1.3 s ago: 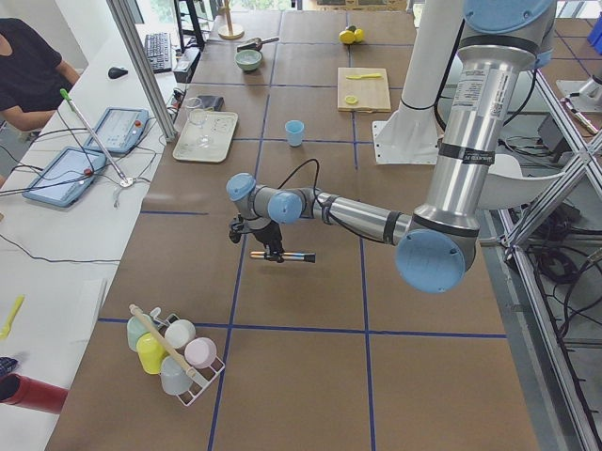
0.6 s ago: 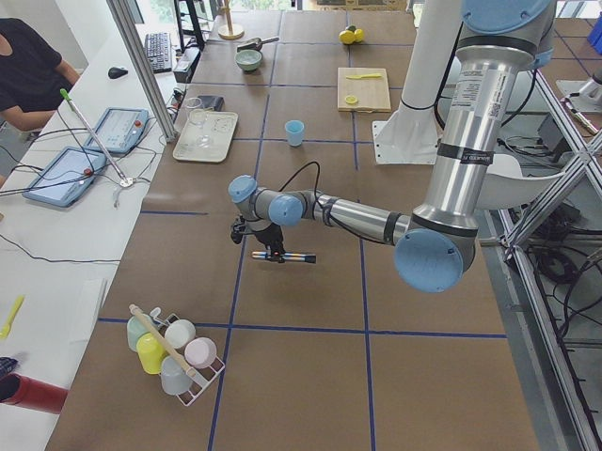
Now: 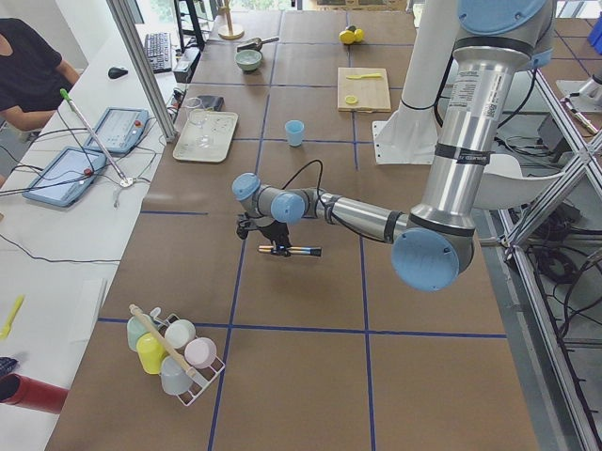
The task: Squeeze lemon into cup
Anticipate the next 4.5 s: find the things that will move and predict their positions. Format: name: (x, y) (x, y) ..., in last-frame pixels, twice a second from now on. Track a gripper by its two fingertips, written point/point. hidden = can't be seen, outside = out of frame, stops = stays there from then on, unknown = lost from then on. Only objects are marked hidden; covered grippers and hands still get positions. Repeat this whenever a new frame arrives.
robot's left gripper: (288, 256)/(289, 250) (291, 255)/(292, 248) (289, 259)/(293, 238) (279, 243)/(284, 222) (240, 234)/(247, 210) (223, 269)/(233, 240) (246, 319)/(255, 285) (255, 334)/(262, 299) stops

